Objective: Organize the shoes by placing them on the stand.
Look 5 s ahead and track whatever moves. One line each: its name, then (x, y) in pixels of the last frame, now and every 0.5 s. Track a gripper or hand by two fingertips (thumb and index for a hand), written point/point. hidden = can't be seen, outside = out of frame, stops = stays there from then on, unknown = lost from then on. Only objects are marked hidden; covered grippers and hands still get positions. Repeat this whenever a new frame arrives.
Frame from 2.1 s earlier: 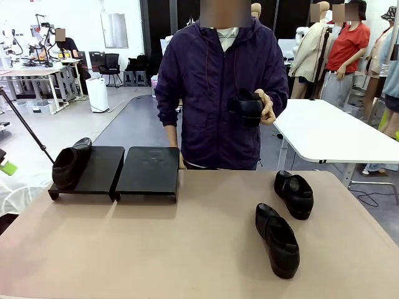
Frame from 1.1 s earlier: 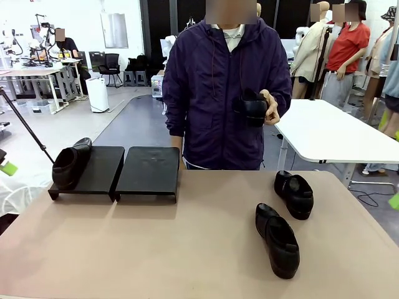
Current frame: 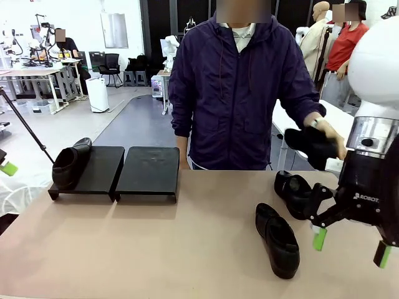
black leather shoe: (312, 146) (332, 185) (332, 191) stops
hand on the left: (190, 169)/(184, 179) (190, 169)/(184, 178) (190, 169)/(184, 178) (189, 169)/(184, 178) (188, 169)/(182, 178) (184, 169)/(179, 179) (183, 169)/(177, 179) stops
hand on the right: (320, 135)/(340, 158) (347, 184)/(360, 204) (347, 187)/(359, 207) (342, 173)/(352, 191) (299, 148)/(306, 159) (259, 162)/(265, 169) (252, 171)/(257, 181) stops
robot's right gripper: (379, 267)/(320, 247) outside outside outside outside (350, 266)/(302, 245) (299, 252)/(262, 241) (290, 243)/(259, 237) (281, 246)/(252, 240) (278, 250)/(252, 246) (271, 250)/(258, 249)

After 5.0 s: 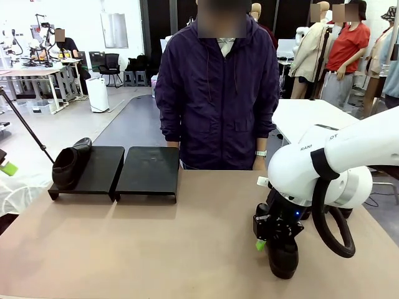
black leather shoe: (277, 240) (276, 239) (292, 224) (315, 213) (292, 219) (236, 226) (194, 230) (184, 233) stops
hand on the left: (182, 173)/(176, 182) (182, 173)/(176, 182) (183, 172)/(177, 182) (184, 171)/(178, 181) (185, 170)/(179, 180) (187, 170)/(181, 179) (190, 169)/(185, 179) outside outside (197, 170)/(191, 179) (194, 169)/(189, 178)
hand on the right: (252, 172)/(257, 181) (256, 171)/(260, 180) (256, 170)/(260, 180) (255, 169)/(260, 179) (256, 169)/(261, 179) (257, 169)/(262, 178) outside outside outside (265, 171)/(268, 181) (267, 172)/(270, 181)
robot's right gripper: (271, 250)/(258, 249) (267, 248)/(265, 248) (285, 222)/(284, 221) (311, 220)/(309, 219) (300, 221)/(298, 221) (213, 243)/(212, 243) (185, 234)/(184, 234) (172, 239)/(171, 239) (177, 233)/(163, 233) (196, 205)/(165, 200) (322, 179)/(293, 173)

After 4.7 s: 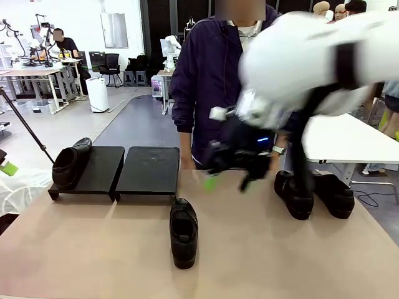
robot's left gripper: (12, 172)/outside (12, 172)/outside (12, 172)/outside (12, 172)/outside (12, 172)/outside (81, 189)/(61, 187) (176, 215)/(148, 216) (177, 215)/(149, 216) (181, 219)/(151, 225) (182, 229)/(155, 235) (177, 232)/(164, 234)
robot's right gripper: (239, 192)/(204, 187) (374, 173)/(349, 164) outside stops

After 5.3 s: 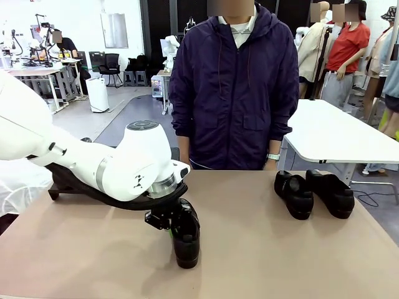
black leather shoe: (186, 233) (192, 233) (185, 203) (93, 170) (85, 178) (82, 171) (92, 152) (102, 155) (99, 159) (98, 162) (98, 163)
robot's left gripper: (176, 233)/(173, 234) (182, 233)/(181, 233) (174, 203)/(173, 203) (82, 174)/(80, 174) (70, 183)/(69, 183) (68, 177)/(66, 178) (85, 155)/(84, 155) (89, 159)/(89, 159) (91, 160)/(86, 160) (98, 146)/(82, 147) (63, 146)/(38, 148)

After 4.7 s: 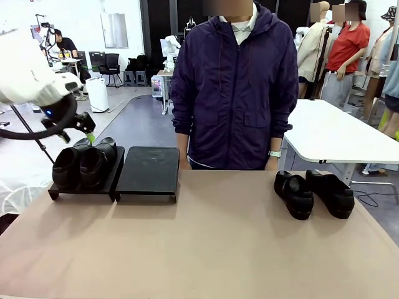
robot's left gripper: (90, 140)/(67, 141) (40, 161)/(15, 166) outside (11, 188)/outside stops
robot's right gripper: outside outside outside outside outside (359, 176)/(330, 177) (353, 174)/(325, 175) (339, 179)/(314, 179) (327, 183)/(304, 183) (320, 187)/(298, 187) (314, 191)/(298, 191)

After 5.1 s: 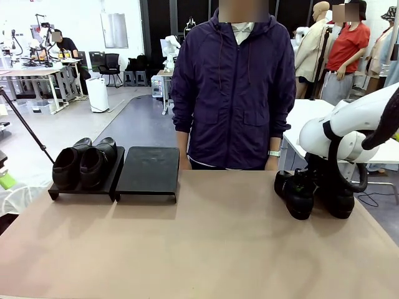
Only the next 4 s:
black leather shoe: (295, 194) (296, 192) (297, 189) (268, 204) (227, 232) (211, 249) stops
robot's right gripper: (313, 192)/(299, 191) (307, 191)/(305, 191) (309, 184)/(308, 184) (283, 199)/(282, 199) (239, 223)/(238, 222) (222, 248)/(221, 248) (223, 249)/(222, 249) (225, 249)/(219, 247) (247, 232)/(222, 227)

